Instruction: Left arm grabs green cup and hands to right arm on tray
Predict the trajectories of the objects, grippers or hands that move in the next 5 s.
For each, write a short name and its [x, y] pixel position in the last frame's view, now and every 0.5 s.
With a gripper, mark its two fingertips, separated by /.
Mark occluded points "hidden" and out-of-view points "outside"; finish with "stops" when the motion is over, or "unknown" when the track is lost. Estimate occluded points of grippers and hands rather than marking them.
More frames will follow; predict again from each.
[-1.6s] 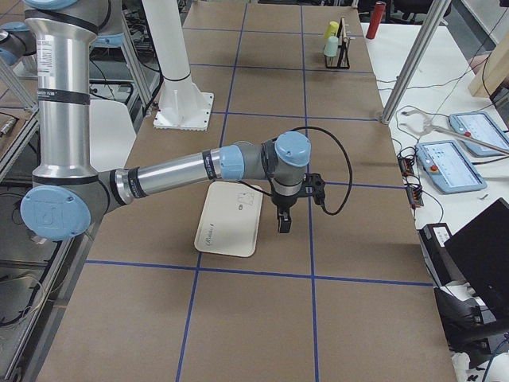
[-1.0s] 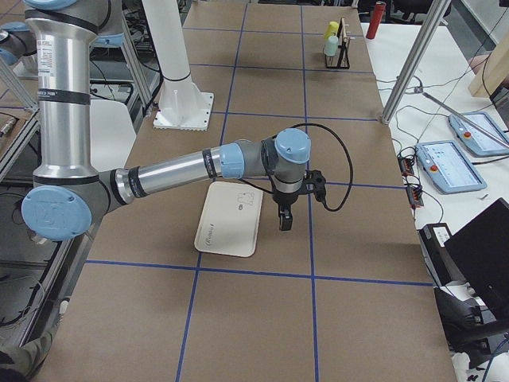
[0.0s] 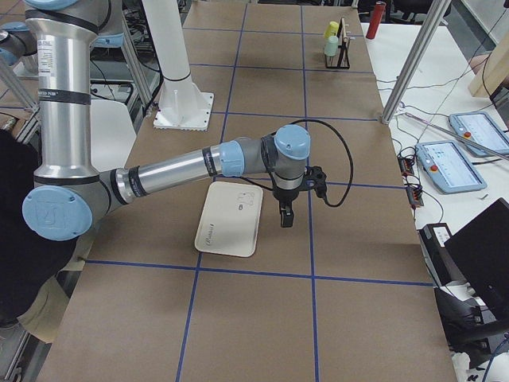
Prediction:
pale green cup: [331, 46] [331, 46] [331, 46] [331, 46] [331, 46] [331, 46] [331, 46] [331, 43] [331, 36] [329, 30] [322, 25]
robot's left gripper: outside [305, 6]/[303, 14] [316, 18]/[312, 28] [324, 30]/[321, 40] [328, 35]/[326, 46] [331, 38]/[329, 48] [332, 39]/[330, 50] [332, 41]/[330, 51] [333, 37]/[332, 45] [333, 24]/[332, 31] [323, 20]/[325, 25]
robot's right gripper: [280, 200]/[284, 225] [279, 198]/[284, 223] [279, 198]/[284, 223] [279, 198]/[284, 222] [279, 197]/[284, 221] [279, 197]/[284, 221] [279, 197]/[284, 221] [279, 197]/[284, 221] [280, 197]/[286, 221] [281, 195]/[288, 218] [284, 184]/[290, 206]

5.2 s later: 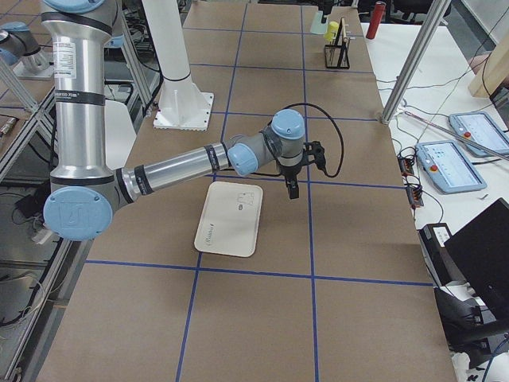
pale green cup: [319, 23] [312, 32] [304, 42] [299, 41] [293, 39] [283, 39] [271, 40] [269, 42] [268, 44] stops
robot's left gripper: [317, 22]/[321, 26] [307, 35]/[314, 36] [301, 46]/[310, 43] [294, 44]/[304, 38] [289, 41]/[301, 33] [273, 42]/[285, 36] [264, 42]/[276, 35] [262, 45]/[275, 38] [261, 48]/[274, 41] stops
robot's right gripper: [288, 171]/[293, 193] [295, 130]/[295, 153] [290, 96]/[287, 119] [281, 67]/[276, 90] [269, 48]/[265, 70] [268, 37]/[264, 58] [268, 31]/[264, 52] [265, 30]/[262, 49] stops

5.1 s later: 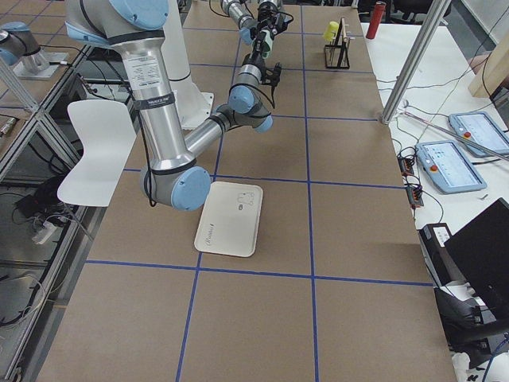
pale green cup: [265, 44] [264, 44] [264, 44] [266, 51] [269, 59] hidden hidden hidden [292, 186] [270, 196] [247, 207]
robot's left gripper: [258, 47]/[271, 40] [258, 48]/[271, 41] [256, 47]/[273, 37] [258, 43]/[276, 33] [275, 33]/[290, 22] [289, 28]/[302, 18] [298, 30]/[311, 22] [301, 32]/[313, 25] [301, 33]/[313, 27] stops
robot's right gripper: [264, 34]/[261, 48] [263, 39]/[262, 42] [262, 40]/[262, 41] [263, 42]/[263, 43] [270, 69]/[270, 70] [280, 105]/[280, 106] [285, 125]/[285, 126] [299, 151]/[299, 152] [298, 184]/[298, 185] [269, 191]/[269, 192] [247, 199]/[247, 200]

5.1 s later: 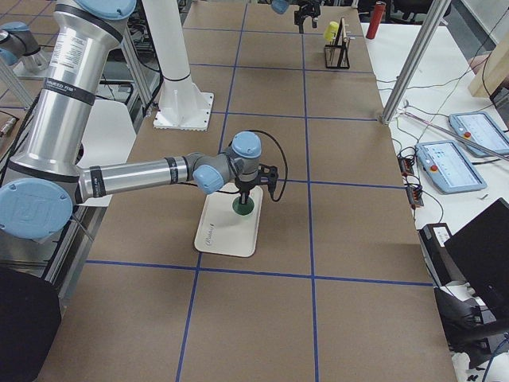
robot's left gripper: [301, 36]/[313, 30] [301, 36]/[313, 30] [301, 36]/[313, 30] [302, 35]/[314, 30] [309, 28]/[319, 24] [312, 18]/[317, 18] [306, 7]/[306, 12] outside/[296, 3] outside/[291, 2] outside/[286, 3] outside/[281, 1]
robot's right gripper: [245, 199]/[245, 200] [239, 200]/[239, 201] [237, 201]/[237, 202] [240, 188]/[239, 203] [251, 176]/[249, 198] [271, 174]/[272, 196] [289, 175]/[292, 198] [295, 185]/[298, 208] [296, 192]/[299, 216] [293, 203]/[295, 227] [287, 214]/[287, 239]

